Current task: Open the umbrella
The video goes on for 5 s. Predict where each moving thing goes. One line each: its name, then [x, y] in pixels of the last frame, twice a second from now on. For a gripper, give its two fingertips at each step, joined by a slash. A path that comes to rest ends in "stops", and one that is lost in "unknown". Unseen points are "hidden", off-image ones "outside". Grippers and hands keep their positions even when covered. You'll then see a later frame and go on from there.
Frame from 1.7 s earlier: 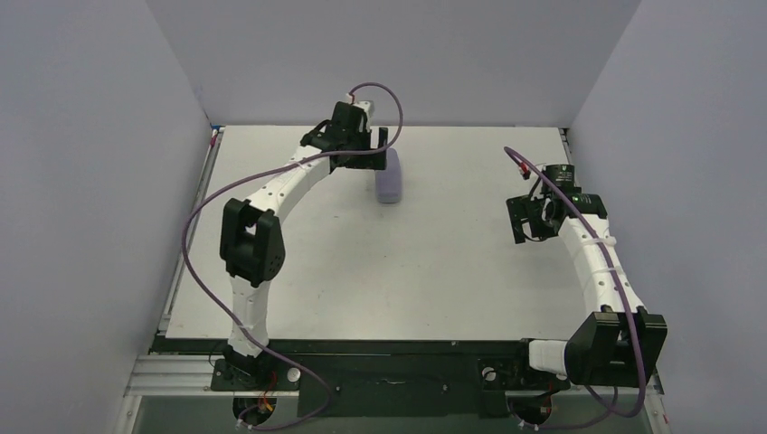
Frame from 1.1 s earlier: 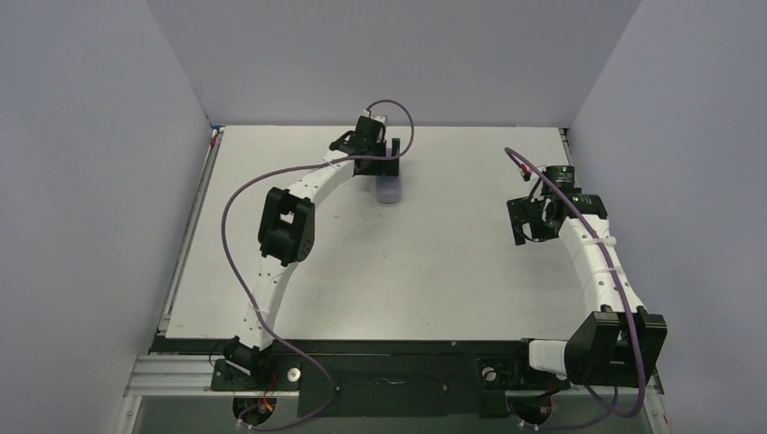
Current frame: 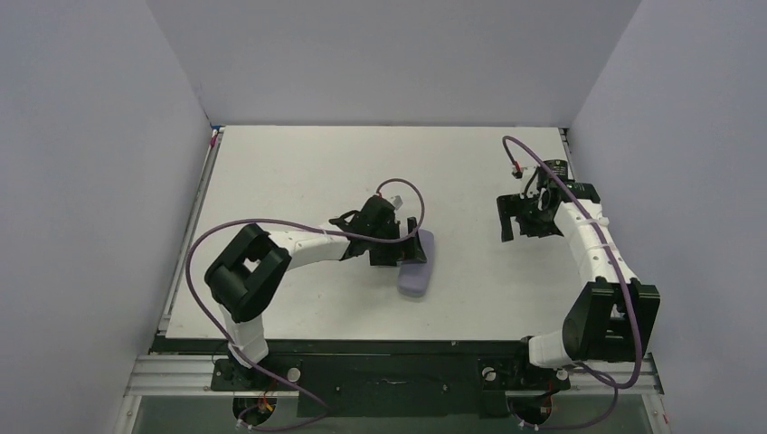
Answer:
lavender zippered case: [416, 264] [415, 263] [424, 264] [423, 263] [421, 263] [425, 256] stops
robot's left gripper: [397, 264]/[424, 260] [374, 253]/[388, 256] [403, 277]/[410, 281] [365, 236]/[381, 243] [332, 237]/[355, 239] [339, 236]/[356, 238] [366, 254]/[373, 257] [390, 260]/[393, 262] [398, 256]/[400, 257] [403, 263]/[405, 265] [371, 242]/[375, 245]
robot's right gripper: [503, 240]/[534, 237] [472, 251]/[500, 253] [471, 258]/[498, 261] [453, 261]/[478, 250] [428, 279]/[450, 257] [435, 281]/[449, 269] [440, 278]/[451, 266] stops

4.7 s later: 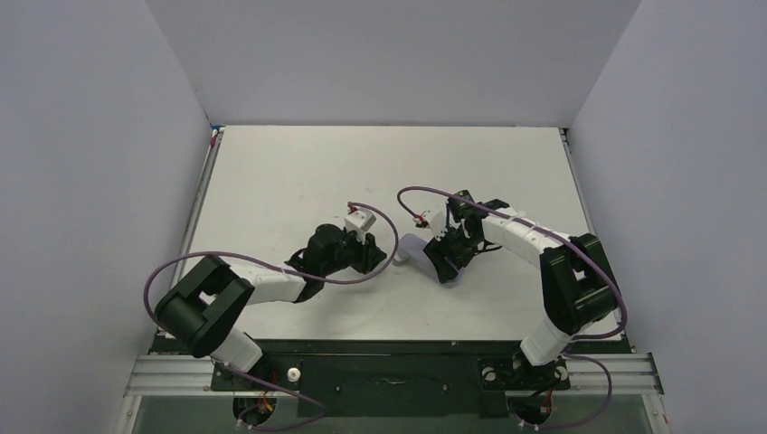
robot's left gripper: [382, 252]/[386, 254] [387, 254]/[390, 257] [401, 260]/[403, 262] [405, 264]/[411, 268] [410, 262]/[410, 262] [401, 253]/[401, 253] [393, 253]/[393, 253] [405, 258]/[410, 261] [412, 256]/[414, 257] [414, 256]/[414, 256] [404, 249]/[404, 249]

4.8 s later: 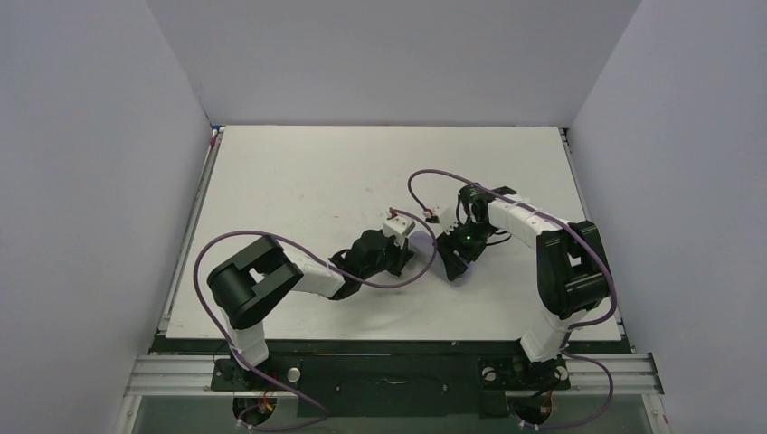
robot's left gripper: [411, 253]/[411, 253] [403, 250]/[403, 250] [403, 262]/[403, 262] [402, 265]/[402, 265] [406, 271]/[406, 271] [408, 275]/[408, 275] [404, 273]/[410, 284] [414, 280]/[422, 296] [425, 282]/[426, 285] stops
robot's right gripper: [450, 280]/[459, 270] [452, 280]/[460, 269] [460, 279]/[463, 264] [465, 280]/[464, 264] [467, 279]/[461, 262] [462, 251]/[465, 226] [475, 245]/[496, 235] [453, 258]/[474, 264] [444, 251]/[460, 257] [444, 252]/[452, 255] [435, 257]/[443, 258]

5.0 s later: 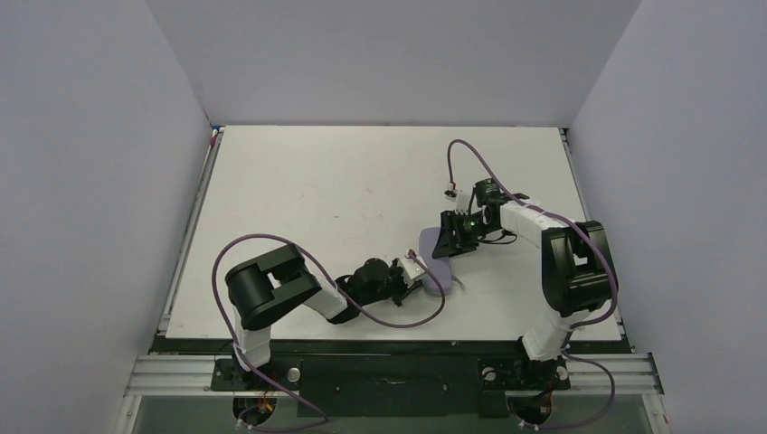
lavender zippered case: [436, 261] [432, 266] [433, 269] [434, 262] [433, 254] [431, 249] [427, 247] [426, 250] [426, 258] [427, 266] [429, 268]
robot's left gripper: [421, 283]/[421, 283] [413, 272]/[413, 272] [401, 258]/[401, 258] [403, 270]/[403, 270] [408, 276]/[408, 276] [412, 276]/[412, 276] [411, 276]/[411, 276] [401, 275]/[401, 275] [396, 272]/[396, 272] [401, 273]/[401, 273] [408, 258]/[408, 258]
robot's right gripper: [434, 258]/[442, 258] [429, 262]/[436, 260] [432, 268]/[437, 264] [430, 234]/[443, 222] [457, 247]/[479, 251] [435, 239]/[455, 251] [438, 242]/[441, 245] [438, 242]/[441, 244] [438, 245]/[441, 246] [433, 259]/[436, 259] [434, 264]/[436, 264]

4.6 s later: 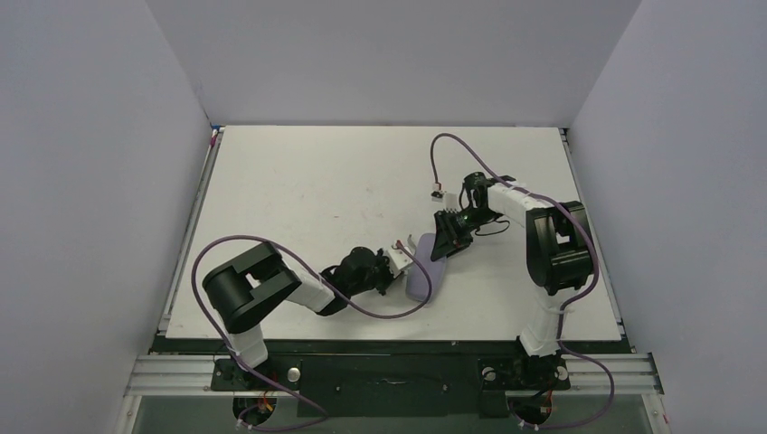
lavender zippered case: [427, 267] [430, 268] [432, 269] [429, 271] [426, 273] [425, 272] [425, 271] [420, 265] [413, 258] stops
robot's left gripper: [403, 271]/[403, 271] [406, 252]/[406, 252] [382, 220]/[403, 242] [368, 222]/[392, 238] [375, 235]/[399, 249] [410, 253]/[436, 273] [414, 258]/[442, 277] [402, 255]/[429, 271] [376, 245]/[401, 256] [383, 257]/[386, 258] [388, 258]/[390, 259]
robot's right gripper: [433, 261]/[436, 261] [435, 266]/[437, 265] [439, 255]/[451, 258] [425, 259]/[432, 262] [407, 246]/[413, 247] [449, 266]/[449, 266] [438, 271]/[440, 272] [434, 273]/[436, 273] [434, 271]/[435, 271] [435, 257]/[438, 258] [424, 244]/[435, 244]

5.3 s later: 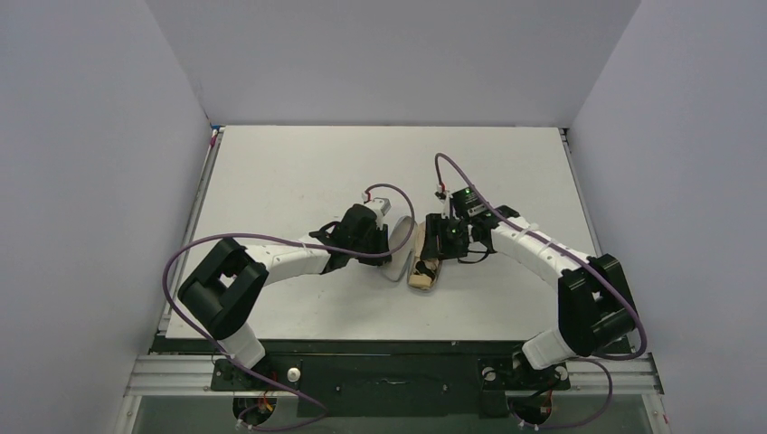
lavender zippered case: [412, 253] [411, 251] [408, 249] [403, 247] [379, 238] [327, 219] [263, 226] [266, 230] stops
beige folded umbrella: [427, 255] [425, 254] [423, 252] [421, 245] [422, 219] [442, 207] [443, 209] [439, 192] [433, 174] [410, 157] [409, 157]
robot's left gripper: [388, 258]/[390, 259] [389, 256]/[391, 256] [386, 256]/[387, 256] [379, 254]/[380, 254] [358, 249]/[359, 249] [304, 227]/[307, 227] [237, 244]/[246, 244] [215, 221]/[250, 223] [279, 150]/[306, 155] [379, 151]/[395, 153] [386, 143]/[399, 149]
robot's right gripper: [421, 259]/[434, 259] [416, 263]/[434, 265] [413, 262]/[430, 263] [413, 257]/[427, 258] [415, 222]/[426, 224] [435, 216]/[446, 219] [436, 221]/[447, 224] [439, 201]/[449, 202] [425, 186]/[435, 184] [401, 172]/[411, 167] [401, 174]/[412, 168]

